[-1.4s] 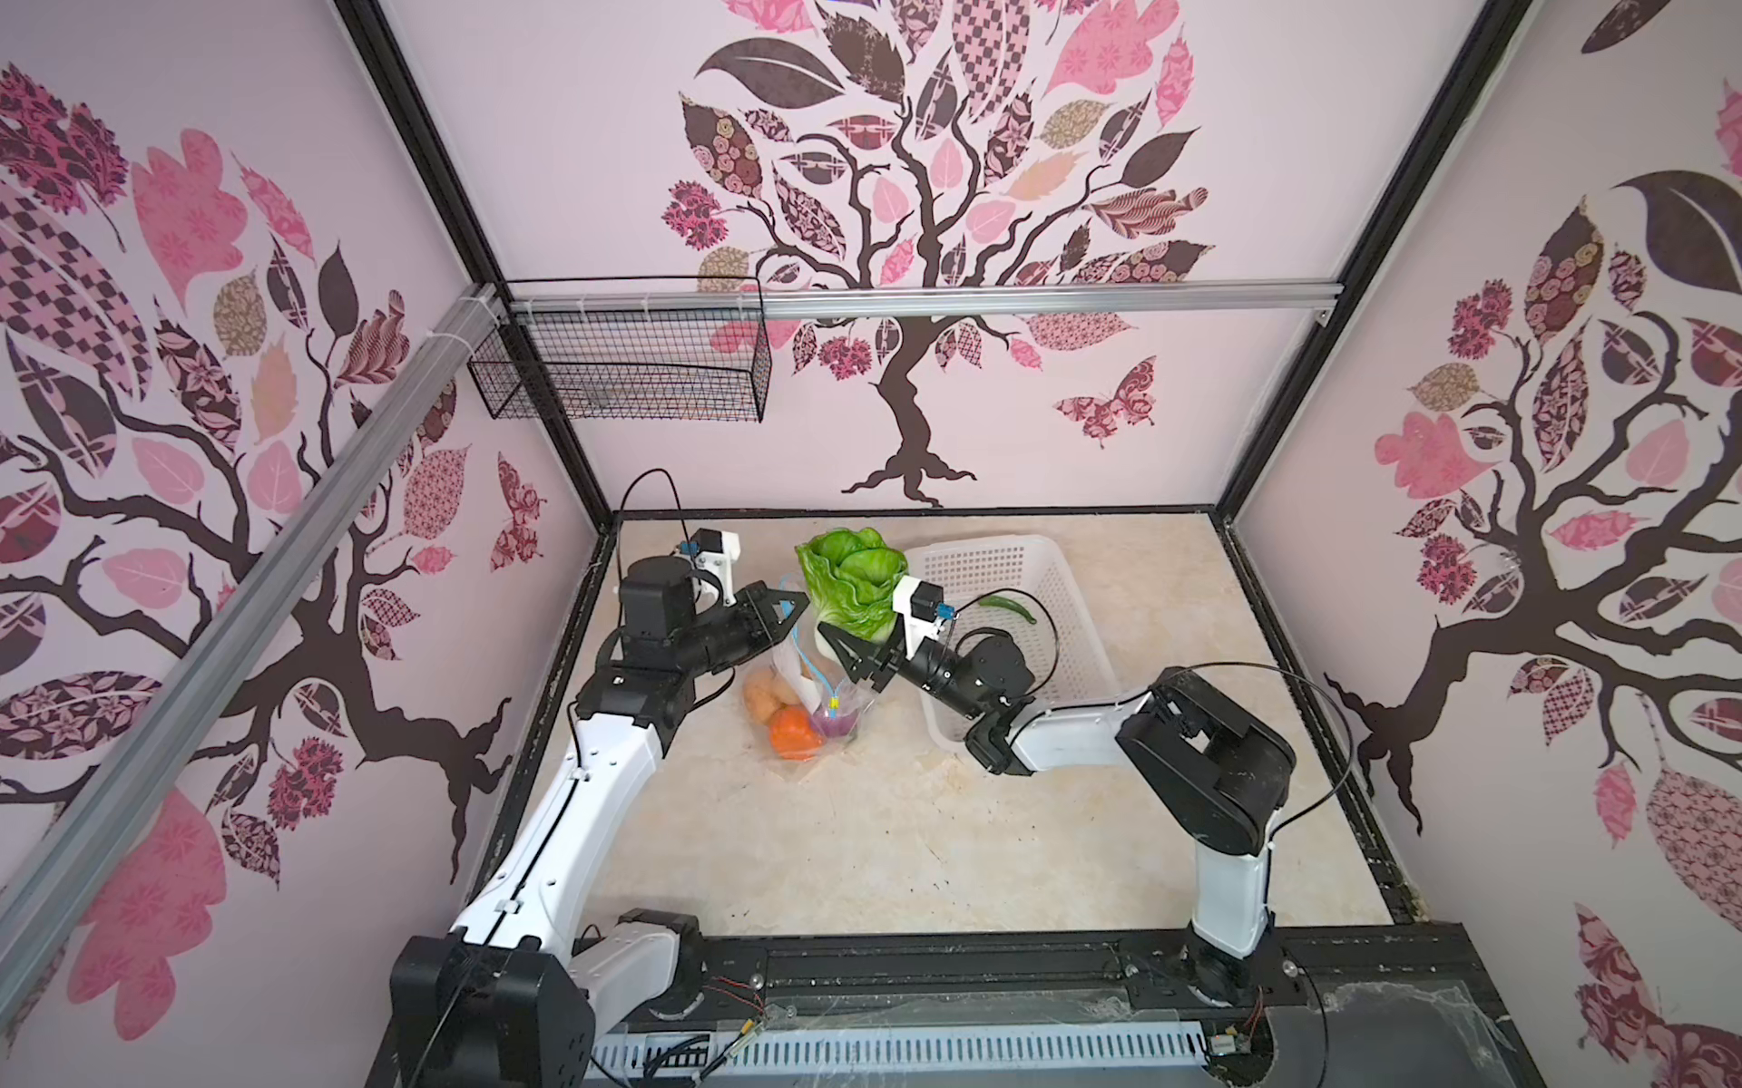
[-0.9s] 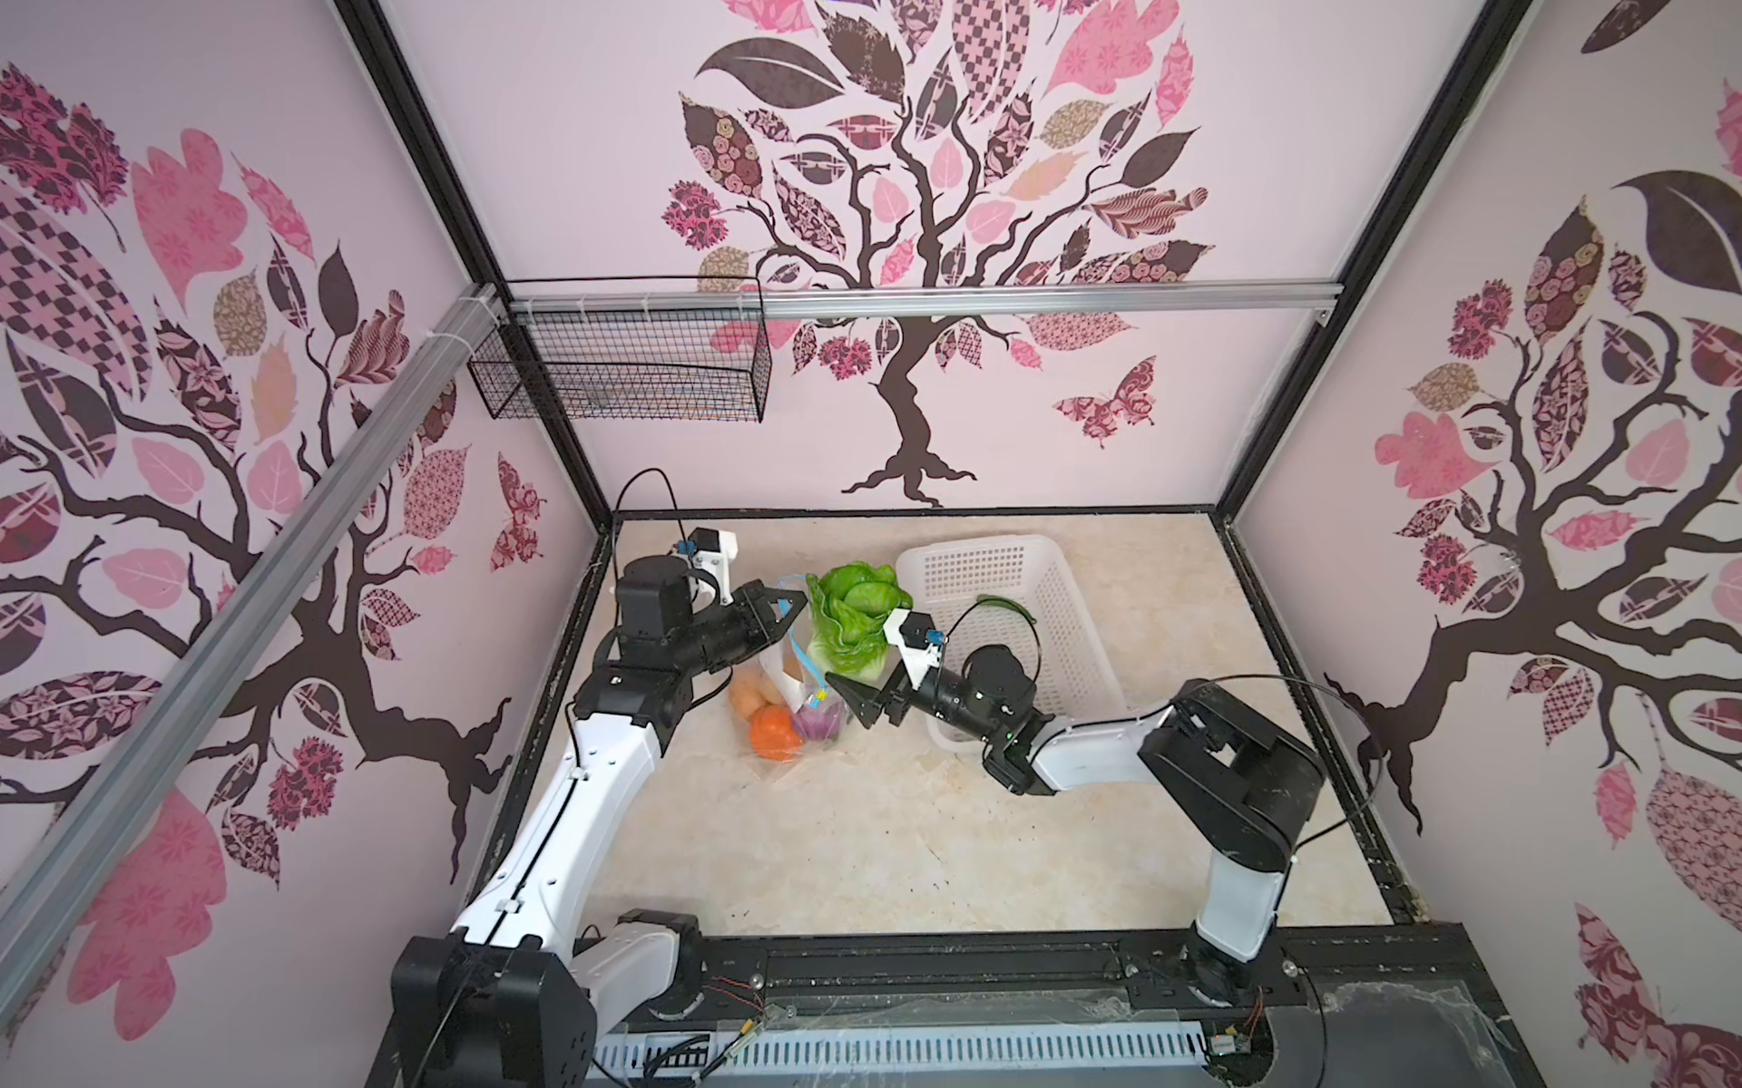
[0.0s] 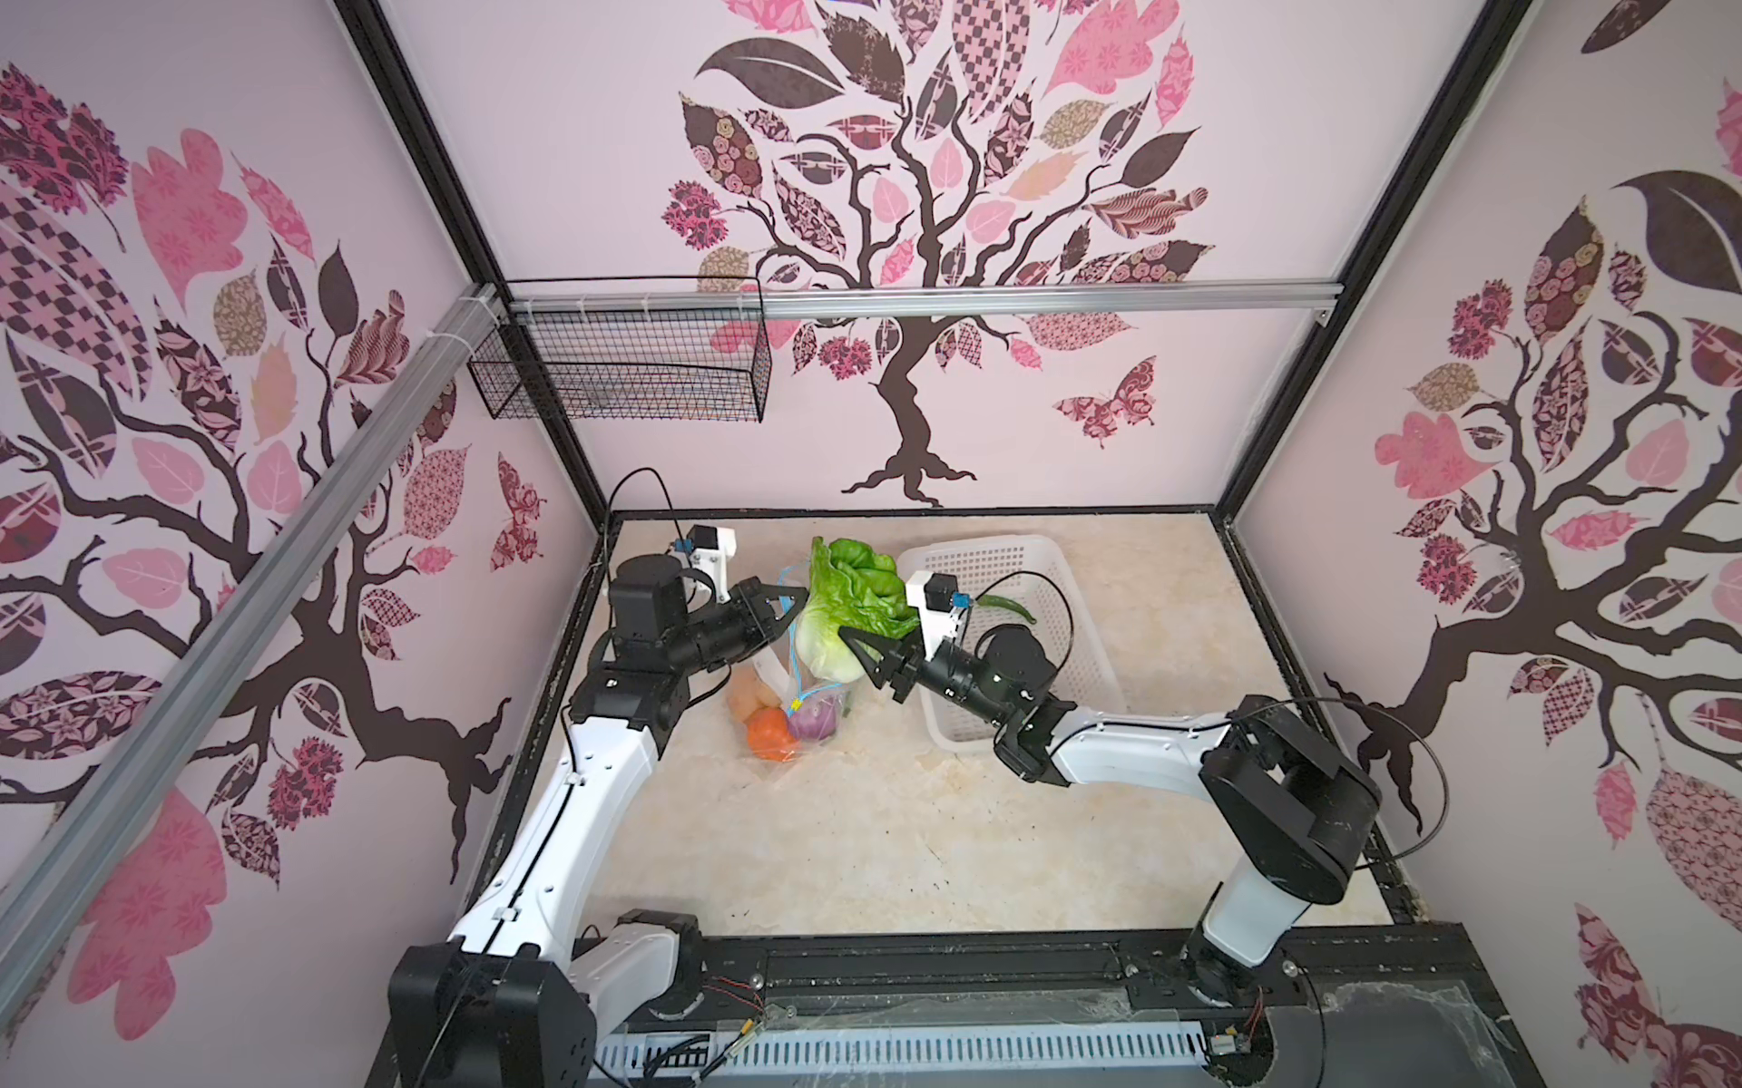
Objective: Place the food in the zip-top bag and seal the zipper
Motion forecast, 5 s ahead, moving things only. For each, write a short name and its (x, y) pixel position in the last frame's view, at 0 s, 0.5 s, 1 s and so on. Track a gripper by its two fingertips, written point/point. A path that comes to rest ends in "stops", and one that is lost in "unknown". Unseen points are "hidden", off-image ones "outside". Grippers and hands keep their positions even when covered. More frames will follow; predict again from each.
clear zip-top bag with blue zipper: (797, 680) (786, 676) (774, 673) (762, 669) (796, 662) (798, 661) (802, 658) (811, 645) (819, 631) (808, 635) (826, 648)
robot's left gripper: (806, 595)/(806, 595) (804, 588)/(804, 587) (808, 577)/(809, 576) (803, 579)/(804, 578) (801, 578)/(802, 578) (803, 575)/(803, 574) (802, 571)/(803, 571) (800, 574)/(801, 574) (763, 573)/(764, 573) (762, 562)/(763, 561) (800, 585)/(801, 585)
robot's right gripper: (839, 631)/(858, 607) (816, 640)/(840, 616) (811, 616)/(842, 592) (800, 690)/(844, 635) (848, 709)/(889, 650) (893, 673)/(916, 657) (868, 657)/(884, 651) (874, 642)/(874, 642) (872, 589)/(873, 589) (874, 594)/(874, 594) (881, 613)/(898, 603)

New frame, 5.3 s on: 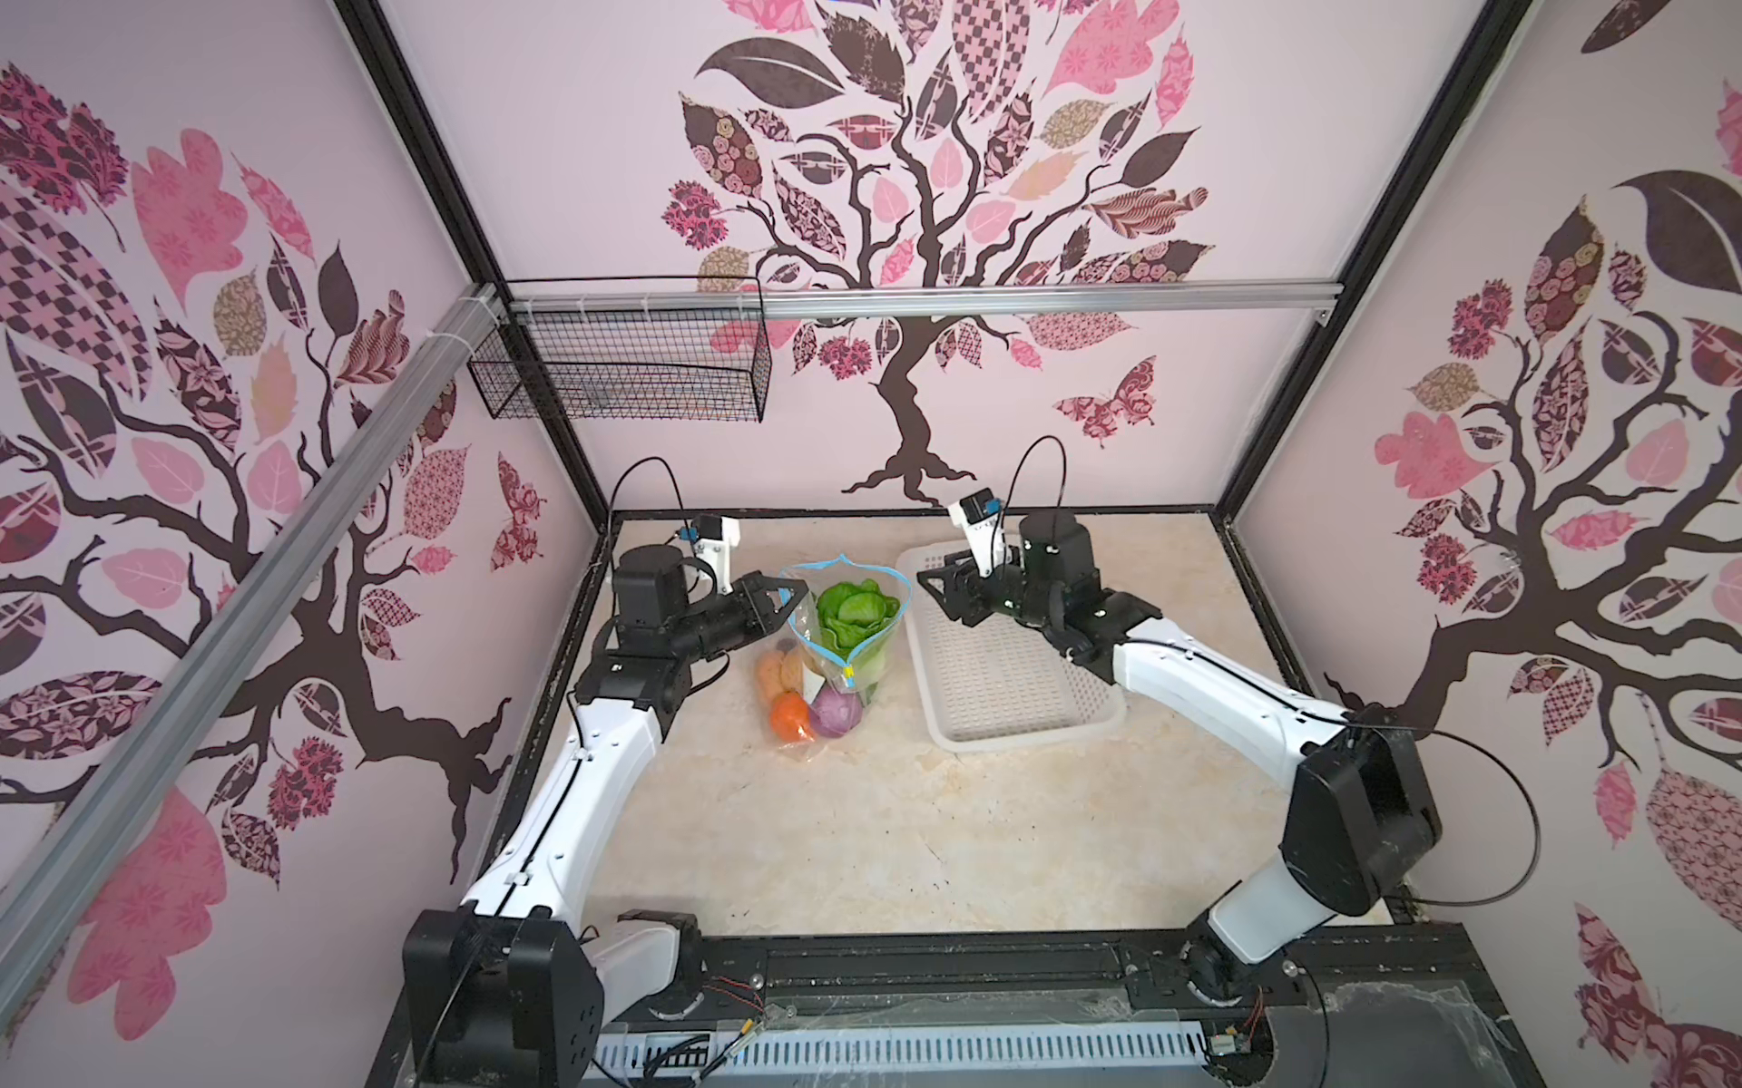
green chili pepper: hidden hidden (1010, 607) (1015, 607) (1002, 615) (996, 620) (1007, 568) (934, 590) (860, 609) (844, 639) (844, 656)
robot's left gripper: (804, 587)/(804, 587) (808, 591)/(808, 591) (811, 592)/(811, 592) (810, 592)/(810, 591) (810, 592)/(810, 591) (809, 591)/(810, 591) (809, 591)/(810, 591) (809, 591)/(810, 590) (816, 593)/(817, 592) (824, 596)/(825, 596) (838, 603)/(839, 602)
robot's right gripper: (917, 578)/(943, 562) (983, 576)/(1013, 557) (985, 601)/(1015, 578) (980, 611)/(1007, 590) (984, 606)/(992, 601) (983, 610)/(987, 608) (1002, 555)/(1007, 552) (928, 570)/(932, 567) (852, 594)/(856, 590) (836, 624)/(839, 621) (821, 627)/(824, 625)

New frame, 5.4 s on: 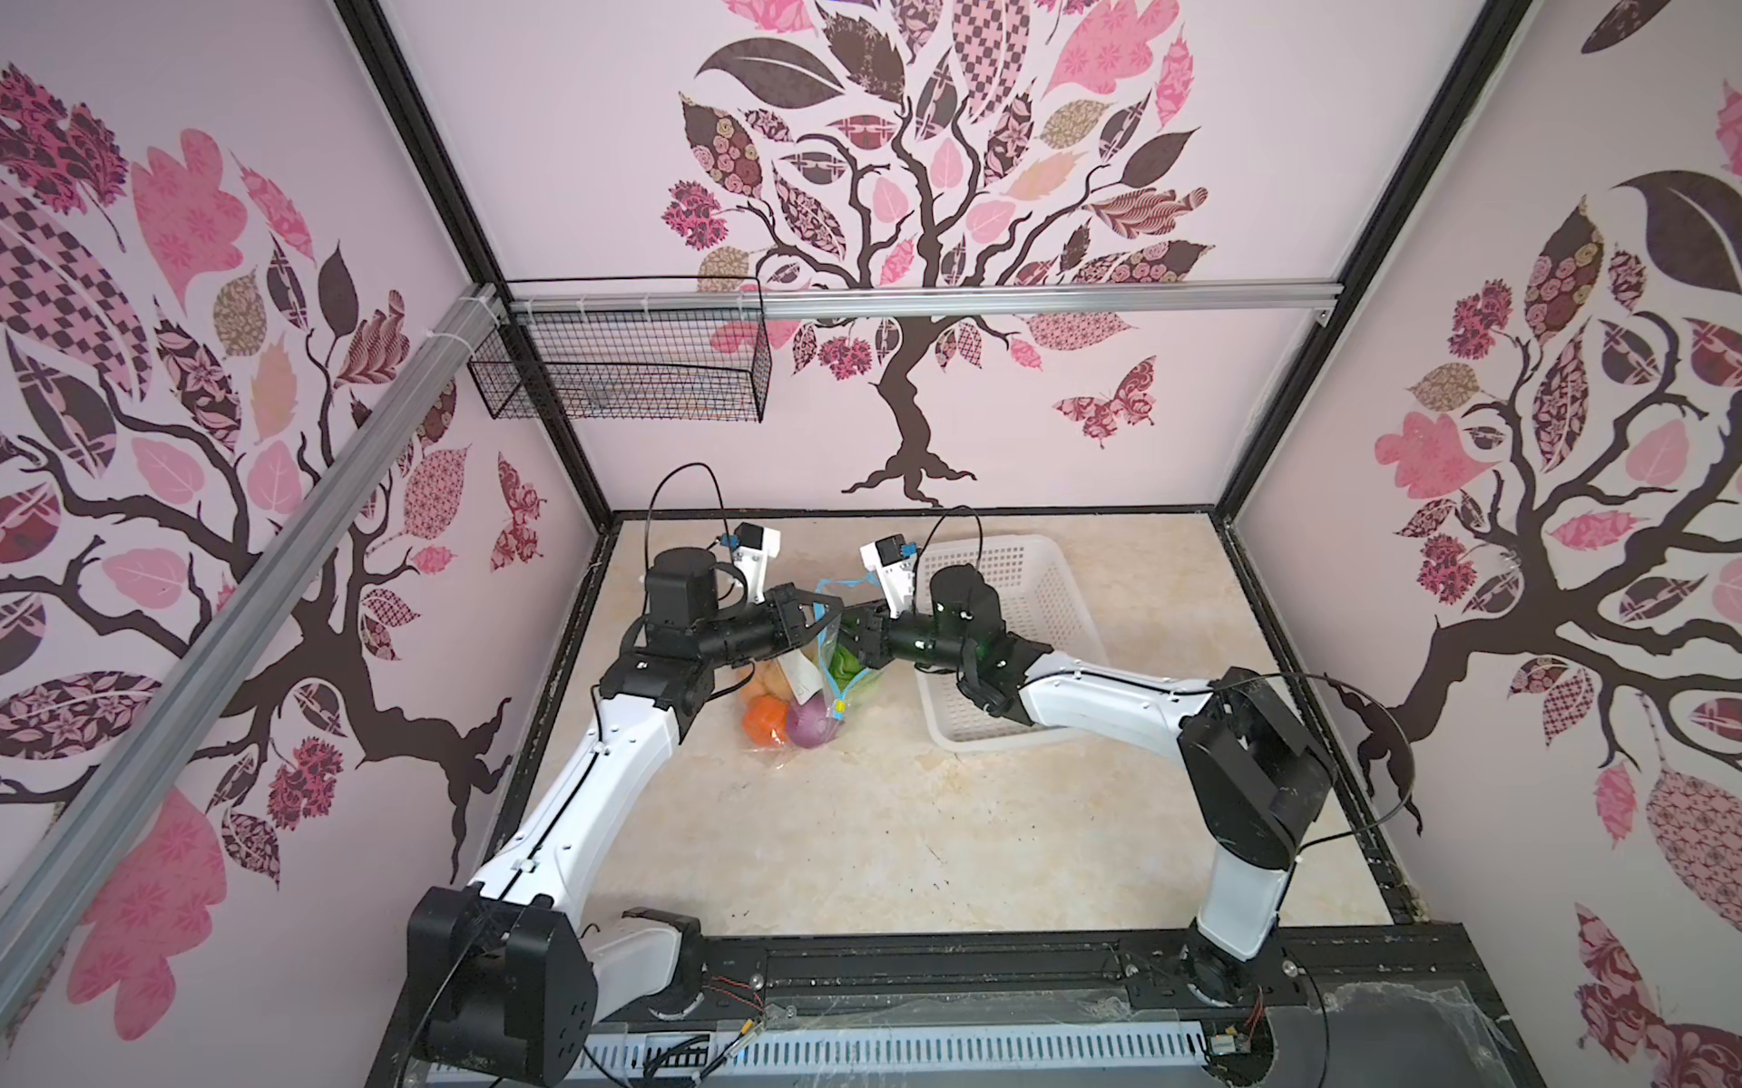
white plastic basket: (1007, 639) (1007, 639) (1007, 639) (1008, 637) (1009, 635) (1030, 623) (1065, 613) stops
robot's left gripper: (841, 606)/(842, 605) (840, 607)/(841, 607) (812, 593)/(812, 593) (800, 589)/(800, 588) (791, 590)/(792, 589) (790, 589)/(791, 589) (817, 596)/(818, 595) (843, 608)/(844, 608) (853, 622)/(854, 622) stops
robot's right gripper: (817, 623)/(820, 621) (802, 633)/(814, 627) (812, 637)/(830, 627) (869, 627)/(903, 607) (894, 676)/(937, 651) (932, 643)/(982, 625) (978, 643)/(1025, 623) (909, 688)/(930, 645) (887, 719)/(894, 686) (881, 713)/(881, 712) (880, 708)/(885, 684)

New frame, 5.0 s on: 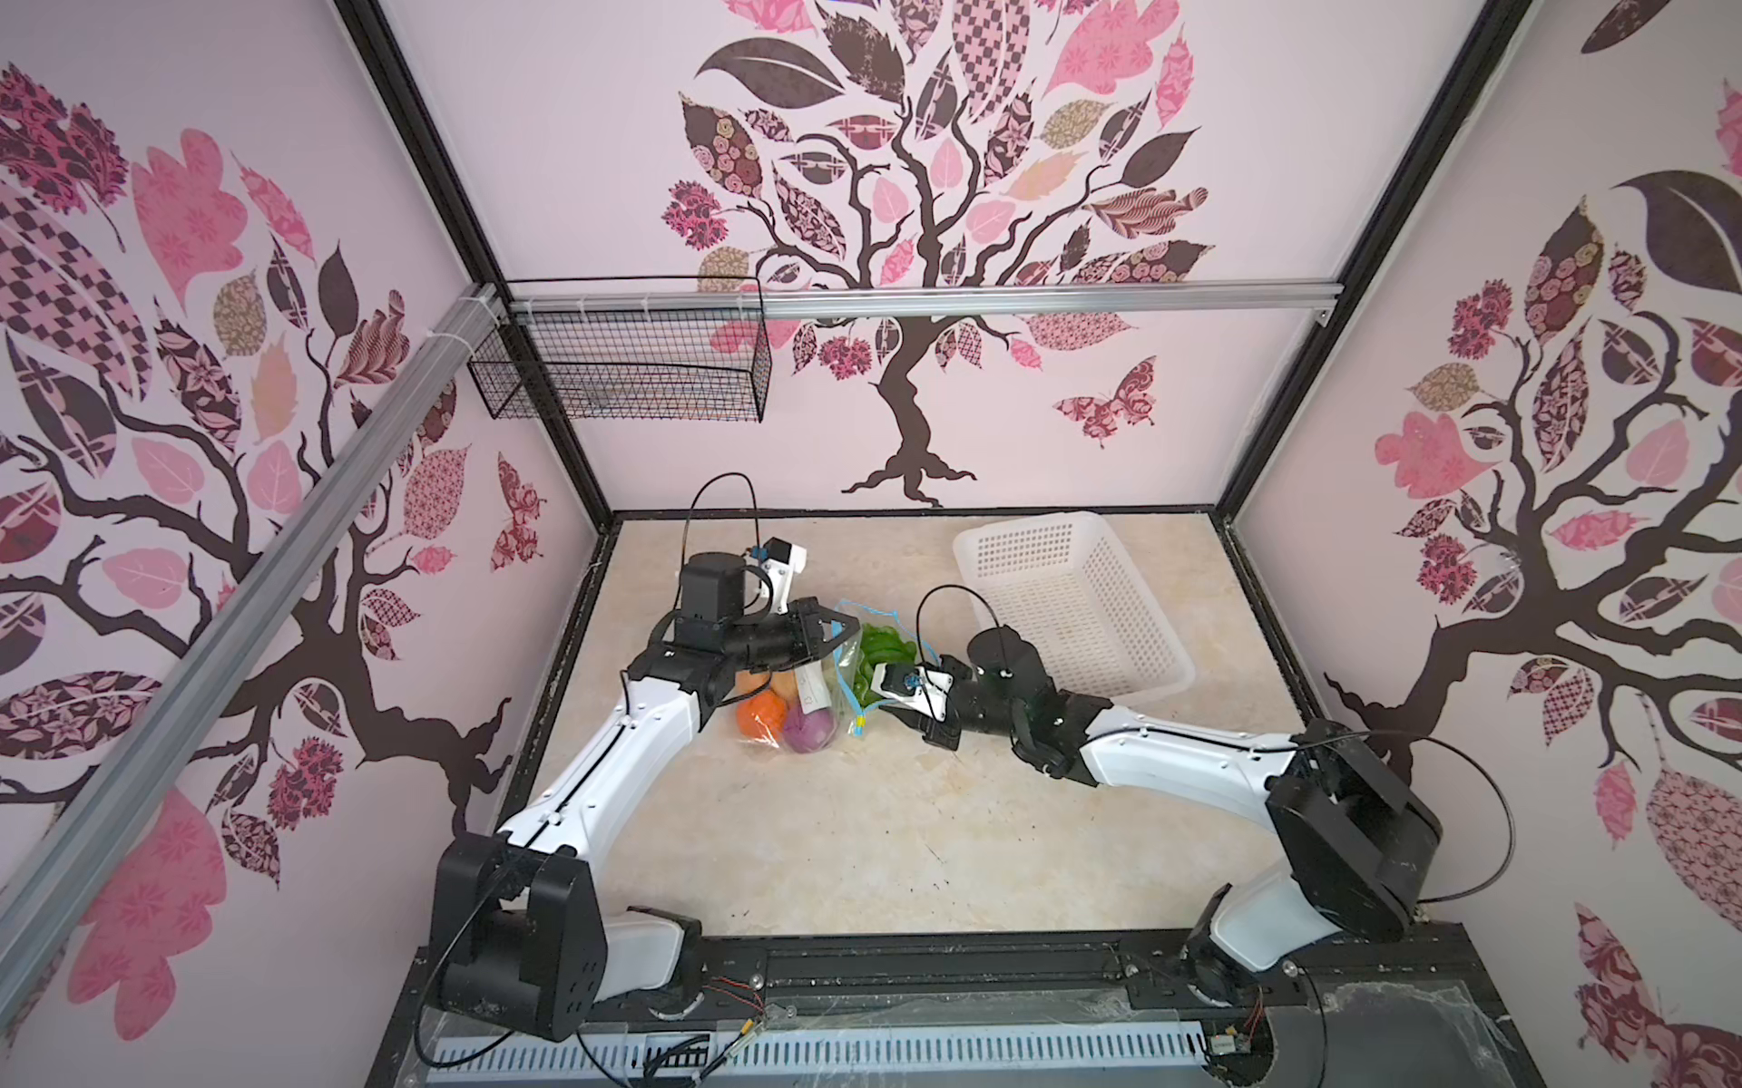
clear zip-top bag with blue zipper: (827, 677) (827, 677) (825, 680) (845, 678) (853, 669) (841, 647) (839, 647) (842, 643) (846, 639) (853, 661) (860, 677)
green lettuce: (868, 664) (868, 664) (866, 666) (877, 677) (878, 667) (863, 628) (858, 628) (861, 624) (866, 620) (877, 651) (886, 670)
green chili pepper: hidden hidden hidden hidden (820, 720) (808, 724) (811, 726) (812, 722) (814, 718) (819, 740) (822, 755)
robot's left gripper: (855, 625)/(856, 625) (856, 626)/(857, 625) (856, 625)/(857, 624) (875, 624)/(875, 624) (894, 618)/(932, 611) (789, 574)/(844, 592) (807, 602)/(836, 615) (825, 616)/(828, 618) (841, 595)/(842, 596) (851, 612)/(852, 613) (855, 618)/(856, 619)
robot's right gripper: (879, 710)/(885, 683) (880, 709)/(885, 688) (881, 711)/(882, 703) (882, 697)/(882, 696) (888, 689)/(888, 687) (857, 630)/(858, 629) (852, 625)/(853, 624) (856, 622)/(857, 621) (866, 617)/(867, 617) (874, 636)/(890, 613) (890, 630)/(908, 590)

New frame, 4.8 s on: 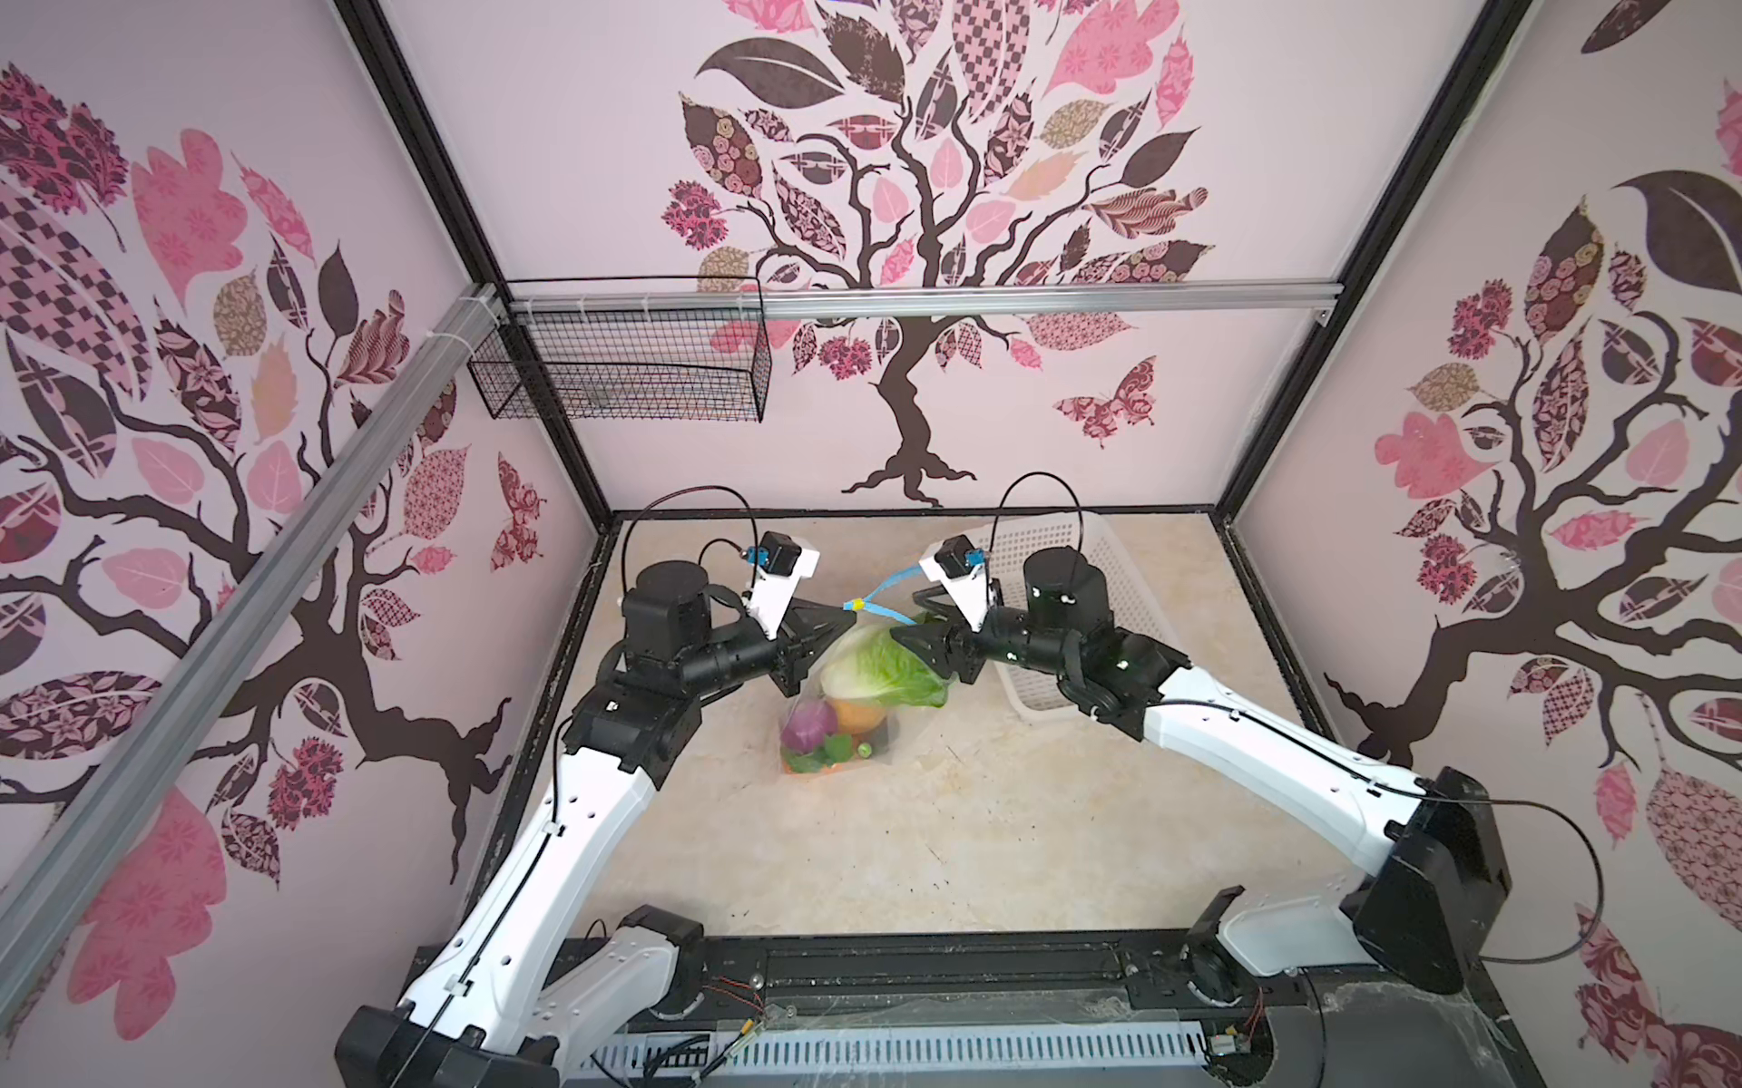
clear zip-top bag with blue zipper: (857, 675) (863, 681) (866, 689) (865, 692) (861, 701) (848, 692) (842, 678) (838, 672) (836, 668) (831, 658) (832, 642)
green lettuce: (885, 669) (888, 673) (890, 677) (890, 679) (889, 687) (879, 676) (869, 664) (857, 656) (855, 650) (849, 635) (847, 611)
green chili pepper: (822, 753) (822, 757) (822, 759) (822, 763) (817, 771) (803, 761) (786, 743) (776, 734) (778, 731) (781, 724) hidden
robot's left gripper: (853, 616)/(854, 617) (857, 621)/(858, 622) (860, 626)/(861, 627) (856, 627)/(857, 628) (843, 629)/(844, 630) (808, 604)/(809, 605) (771, 588)/(772, 588) (752, 582)/(754, 582) (752, 583)/(753, 584) (686, 573)/(760, 570) (653, 585)/(729, 571)
robot's right gripper: (889, 635)/(910, 602) (880, 641)/(887, 588) (859, 636)/(857, 608) (861, 625)/(860, 619) (876, 639)/(877, 634) (902, 631)/(904, 625) (937, 633)/(939, 628) (957, 631)/(959, 627) (955, 631)/(957, 627) (932, 607)/(934, 603) (906, 591)/(909, 588)

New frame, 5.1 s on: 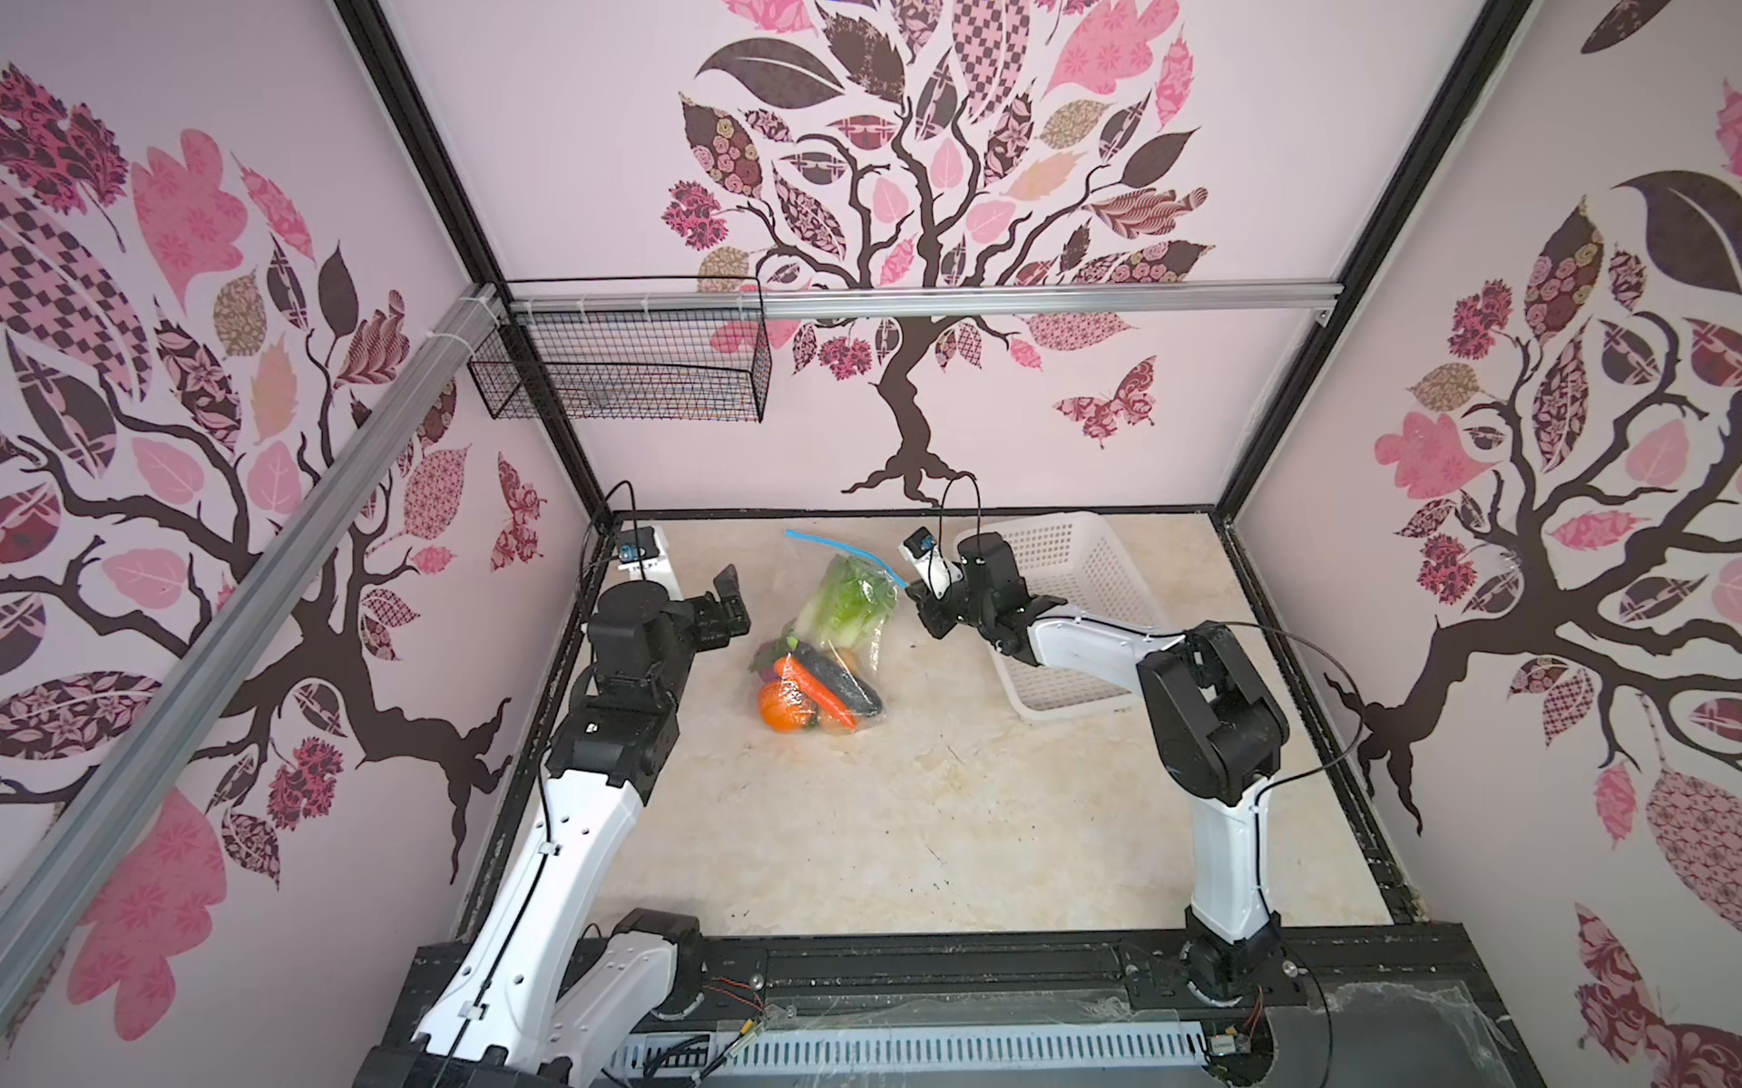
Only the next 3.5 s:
robot's left gripper: (655, 585)/(731, 570) (659, 584)/(734, 569) (676, 605)/(746, 589) (674, 638)/(742, 622) (677, 645)/(745, 636) (683, 669)/(749, 666) (673, 651)/(739, 644) (664, 652)/(729, 643)
robot's right gripper: (906, 590)/(908, 588) (919, 572)/(953, 549) (1026, 601)/(1086, 586) (1056, 644)/(1116, 633) (1078, 635)/(1140, 629) (1093, 646)/(1155, 643) (1106, 636)/(1171, 638) (1107, 636)/(1171, 639)

